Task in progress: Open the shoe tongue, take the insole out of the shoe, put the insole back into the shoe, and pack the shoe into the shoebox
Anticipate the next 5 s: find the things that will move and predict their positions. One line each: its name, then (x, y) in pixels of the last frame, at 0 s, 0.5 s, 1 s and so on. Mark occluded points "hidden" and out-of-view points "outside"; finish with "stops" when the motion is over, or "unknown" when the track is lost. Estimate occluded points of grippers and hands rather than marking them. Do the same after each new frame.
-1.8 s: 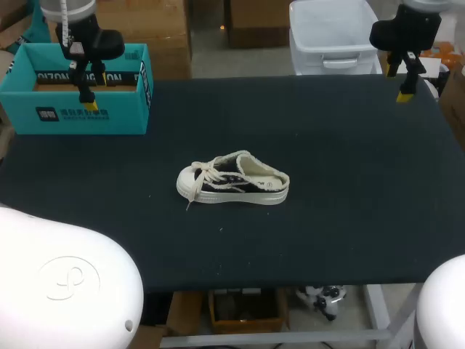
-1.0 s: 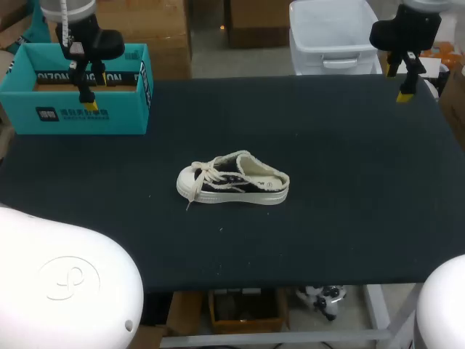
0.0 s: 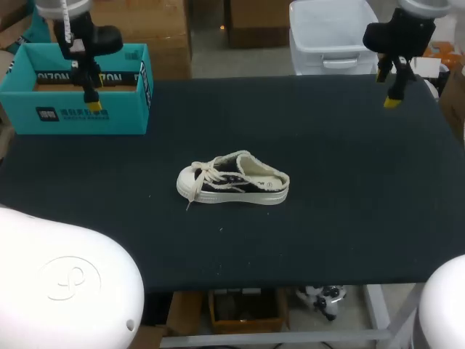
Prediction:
robot's left gripper: (98, 94) (119, 112) (132, 128) (138, 132) (172, 144) (191, 155) (194, 160) (198, 163) (212, 157) (221, 155) (233, 154)
robot's right gripper: (384, 91) (350, 128) (318, 147) (319, 152) (302, 166) (289, 181) (279, 185) (274, 188) stops

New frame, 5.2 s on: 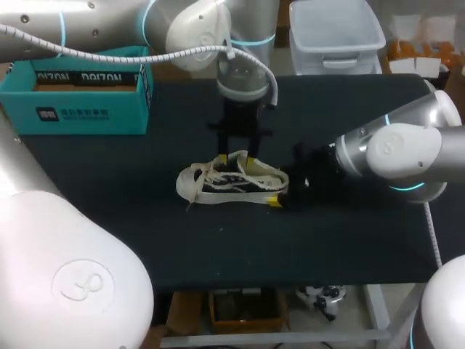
robot's left gripper: (236, 158) (234, 163) (221, 159) (194, 158) (191, 156) (208, 142) (217, 136) (218, 136) (235, 149) (236, 166) (236, 171)

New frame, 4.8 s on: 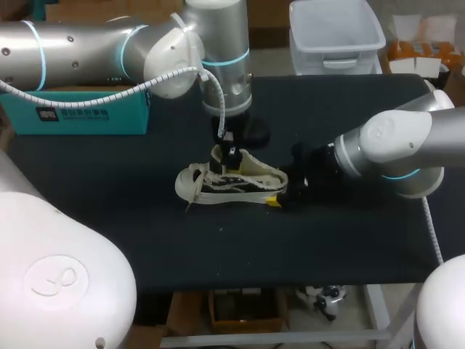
blue and white insole: (235, 184) (235, 184) (235, 185) (235, 185) (235, 185) (235, 185) (235, 185) (236, 184) (236, 181) (239, 178) (242, 175)
robot's left gripper: (237, 168) (234, 182) (235, 188) (238, 187) (238, 191) (237, 193) (237, 192) (237, 187) (238, 179) (239, 177) (242, 168)

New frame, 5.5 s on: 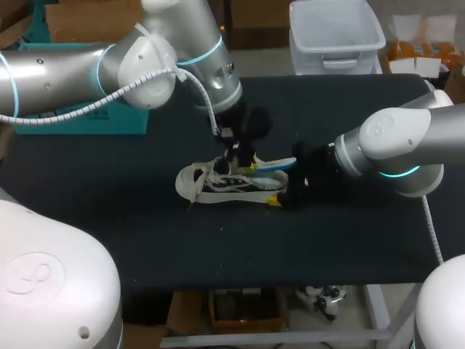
blue and white insole: (246, 172) (254, 162) (256, 155) (242, 144) (207, 146) (167, 152) (147, 158) (143, 163) (149, 160) (163, 146) (178, 132)
robot's left gripper: (253, 163) (263, 151) (259, 144) (246, 133) (201, 128) (157, 140) (141, 148) (138, 154) (142, 154) (160, 134) (175, 120)
robot's right gripper: (274, 189) (274, 189) (285, 189) (300, 166) (282, 143) (253, 150) (248, 156) (246, 157) (247, 159) (251, 157) (251, 162)

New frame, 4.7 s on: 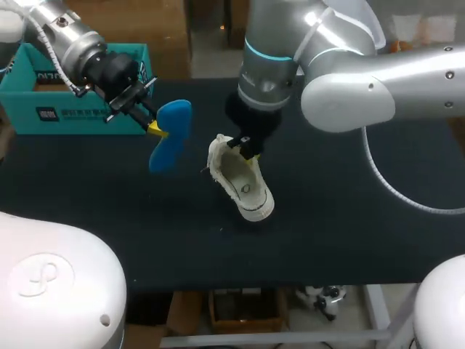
black and white canvas shoe: (240, 177) (237, 181) (243, 187) stops
blue and white insole: (171, 137) (182, 129) (189, 132) (194, 136) (198, 138) (203, 145) (208, 152) (214, 148) (219, 134) (221, 138) (223, 150)
robot's left gripper: (167, 126) (178, 119) (186, 121) (188, 124) (195, 128) (194, 134) (206, 141) (211, 138) (214, 121) (216, 124) (218, 139)
robot's right gripper: (252, 158) (250, 166) (255, 169) (267, 169) (287, 166) (292, 172) (288, 176) (286, 179) (293, 186) (294, 189) (286, 189)

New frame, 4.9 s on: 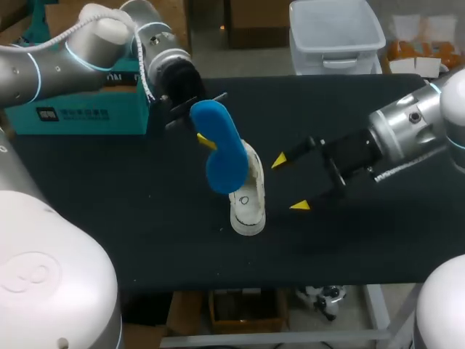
blue and white insole: (222, 147) (228, 162) (234, 177) (236, 186) (233, 191) (239, 192) (243, 209) (245, 213) (244, 211) stops
robot's left gripper: (217, 136) (225, 151) (233, 168) (230, 177) (231, 182) (228, 182) (218, 153) (215, 138) (208, 149) (203, 176) (201, 179)
robot's right gripper: (288, 188) (275, 191) (267, 199) (259, 196) (256, 197) (257, 198) stops

